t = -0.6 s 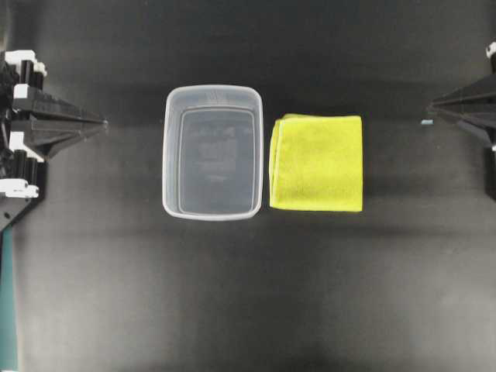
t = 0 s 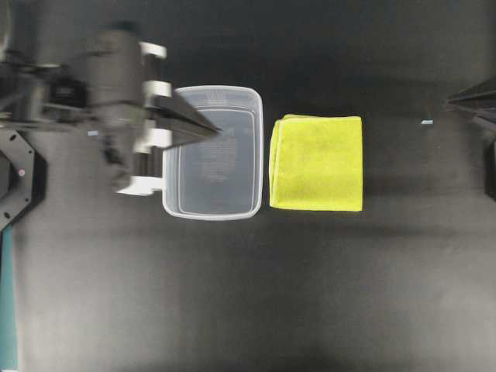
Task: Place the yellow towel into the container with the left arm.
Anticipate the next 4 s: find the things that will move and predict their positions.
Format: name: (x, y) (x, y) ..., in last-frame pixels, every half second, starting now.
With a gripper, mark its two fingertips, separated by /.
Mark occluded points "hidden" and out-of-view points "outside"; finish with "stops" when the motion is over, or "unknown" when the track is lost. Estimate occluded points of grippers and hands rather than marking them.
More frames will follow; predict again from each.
yellow towel: (317, 163) (317, 163) (317, 163) (318, 164) (311, 152) (273, 129) (215, 135) (214, 138) (215, 143)
left gripper: (219, 129)/(219, 133) (251, 133)/(249, 147) (282, 137)/(279, 161) (314, 141)/(309, 175) (303, 145)/(302, 150) (258, 118)/(256, 123) (200, 126)/(199, 131) (203, 125)/(201, 137) (208, 110)/(205, 152)
right gripper: (446, 100)/(446, 105) (455, 91)/(457, 111) (463, 83)/(467, 118) (472, 75)/(477, 125) (475, 74)/(482, 124) (481, 71)/(489, 122) stops

